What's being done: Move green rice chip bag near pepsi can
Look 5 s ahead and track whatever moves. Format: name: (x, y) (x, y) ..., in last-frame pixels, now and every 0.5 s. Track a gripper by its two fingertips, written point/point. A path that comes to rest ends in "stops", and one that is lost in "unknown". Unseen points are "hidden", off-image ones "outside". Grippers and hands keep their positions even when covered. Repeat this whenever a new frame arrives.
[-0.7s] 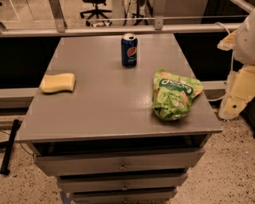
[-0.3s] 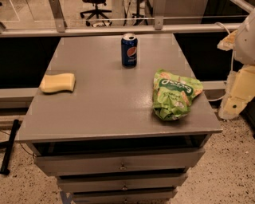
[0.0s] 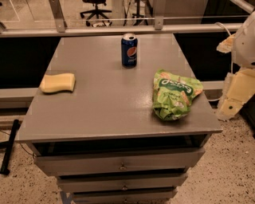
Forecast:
green rice chip bag: (175, 95) (175, 95) (175, 95) (175, 95) (171, 94) (168, 92) (172, 79) (176, 67) (170, 65) (163, 61) (158, 58)
robot gripper: (222, 118)/(218, 49) (206, 120)/(207, 60) (191, 124)/(197, 71) (179, 125)/(186, 79) (170, 121)/(176, 88) (165, 115)/(170, 96) (171, 98)/(174, 82) (176, 82)/(179, 68) (172, 79)/(174, 65) (165, 74)/(168, 60) (160, 71)/(162, 57)

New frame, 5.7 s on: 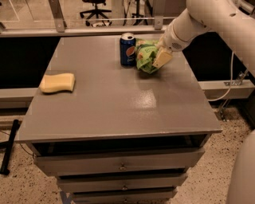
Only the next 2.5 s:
green rice chip bag: (151, 55) (149, 55) (149, 55) (147, 57) (147, 60) (147, 60)
blue pepsi can: (128, 50) (127, 50) (126, 50) (124, 51) stops
robot gripper: (153, 66)/(155, 53) (152, 67)/(154, 54) (151, 67)/(153, 54) (151, 71)/(154, 47) (158, 78)/(162, 35) (183, 70)/(195, 22)

